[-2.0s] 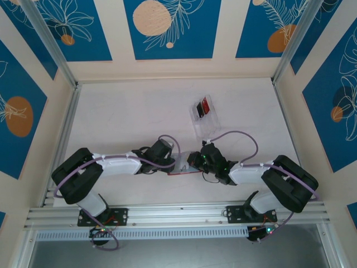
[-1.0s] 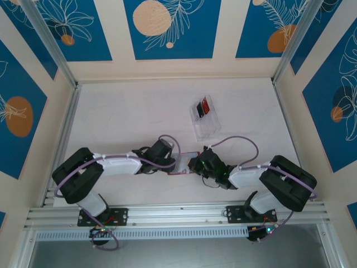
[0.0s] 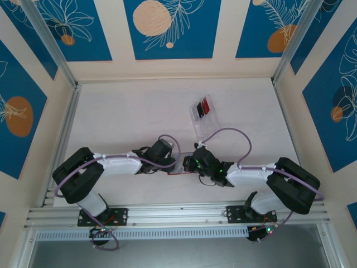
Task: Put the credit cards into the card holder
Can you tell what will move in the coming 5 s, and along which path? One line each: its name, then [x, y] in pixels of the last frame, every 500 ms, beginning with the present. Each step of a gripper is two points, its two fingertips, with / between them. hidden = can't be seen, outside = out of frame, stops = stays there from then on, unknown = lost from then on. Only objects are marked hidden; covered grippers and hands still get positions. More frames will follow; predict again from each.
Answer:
red card holder with clear sleeves: [184, 163] [184, 163] [183, 162] [183, 161] [183, 161] [183, 162] [184, 164] [185, 165] [186, 167] [190, 169] [193, 170]
white patterned credit card: [180, 164] [178, 164] [178, 163] [178, 162] [177, 162] [175, 163] [176, 165] [177, 167] [178, 169] [183, 171] [186, 171]
robot's right gripper: [184, 161]/[185, 161] [184, 160]/[184, 160] [184, 159]/[184, 159] [183, 158]/[183, 158] [180, 158]/[180, 159] [176, 159]/[176, 159] [178, 161]/[179, 161] [179, 163]/[179, 163] [179, 165]/[183, 165] [188, 158]/[190, 158] [198, 158]/[199, 158]

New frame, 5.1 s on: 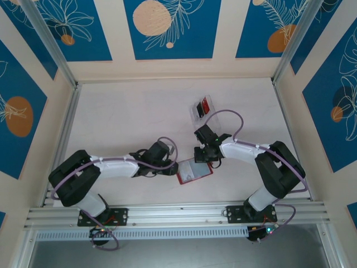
robot's left gripper: [171, 168]/[177, 169] [173, 170]/[179, 171] [174, 169]/[180, 170] [185, 158]/[190, 160] [185, 159]/[189, 160] [183, 161]/[186, 162] [183, 161]/[186, 162] [183, 161]/[187, 162] [175, 163]/[180, 164] [167, 165]/[172, 165] [168, 165]/[172, 166]
robot's right gripper: [199, 158]/[200, 158] [200, 158]/[200, 158] [206, 159]/[207, 159] [210, 158]/[211, 158] [211, 160]/[211, 160] [211, 161]/[211, 161] [204, 160]/[204, 160] [193, 160]/[193, 160] [187, 159]/[189, 160] [184, 160]/[186, 160] [176, 162]/[177, 163]

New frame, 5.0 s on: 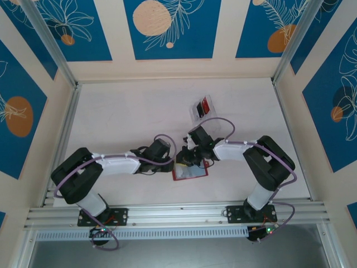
robot's left gripper: [168, 165]/[172, 166] [167, 165]/[171, 165] [166, 164]/[173, 165] [171, 163]/[178, 164] [170, 163]/[177, 164] [173, 162]/[180, 163] [173, 164]/[179, 165] [175, 164]/[179, 165] [177, 163]/[181, 164] stops
robot's right gripper: [176, 162]/[177, 163] [177, 153]/[180, 154] [183, 166]/[184, 166] [181, 165]/[183, 166] [183, 158]/[185, 158] [189, 157]/[191, 157] [194, 154]/[195, 154] [200, 139]/[202, 140] [205, 111]/[211, 112] [206, 102]/[211, 102] [205, 103]/[209, 102]

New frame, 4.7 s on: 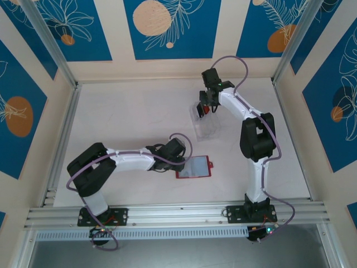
red credit card: [205, 106] [205, 106] [204, 106] [204, 111] [205, 124] [205, 136] [199, 152] [197, 157] stops
robot's right gripper: [205, 101]/[210, 101] [205, 103]/[208, 103] [205, 102]/[206, 102] [206, 102]/[206, 102] [210, 94]/[210, 94] [207, 132]/[208, 132] [202, 153]/[202, 153] [199, 155]/[199, 155] stops

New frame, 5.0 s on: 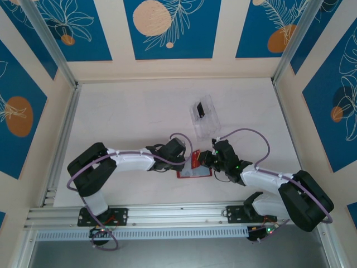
red credit card: [196, 159] [197, 162] [197, 165] [197, 167] [195, 167] [190, 166] [188, 165] [186, 166] [184, 168] stops
robot's left gripper: [179, 163]/[182, 164] [179, 163]/[182, 164] [179, 163]/[182, 164] [180, 163]/[183, 163] [180, 163]/[183, 163] [180, 163]/[183, 163] [179, 162]/[183, 163] [174, 164]/[179, 164] [171, 166]/[175, 166] stops
robot's right gripper: [199, 156]/[199, 157] [200, 160]/[200, 160] [201, 163]/[201, 163] [202, 166]/[203, 167] [200, 166]/[201, 167] [196, 165]/[196, 165] [192, 164]/[193, 164] [190, 164]/[192, 165] [190, 166]/[193, 166] [190, 163]/[190, 163] [189, 163]/[189, 163]

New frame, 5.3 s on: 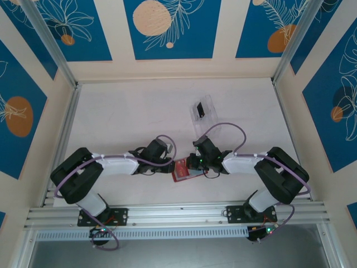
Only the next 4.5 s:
robot's left gripper: [171, 167]/[174, 167] [173, 164]/[176, 164] [175, 162]/[178, 162] [175, 162]/[178, 162] [175, 162]/[178, 162] [172, 160]/[176, 161] [167, 160]/[172, 161] [165, 160]/[170, 161] [167, 161]/[174, 162] [176, 159]/[183, 161]
robot's right gripper: [187, 163]/[187, 163] [190, 159]/[191, 159] [203, 155]/[204, 156] [201, 157]/[201, 157] [188, 159]/[189, 159] [179, 157]/[182, 158] [175, 158]/[180, 159] [168, 150]/[173, 150] [178, 150]/[179, 150] [192, 146]/[196, 147]

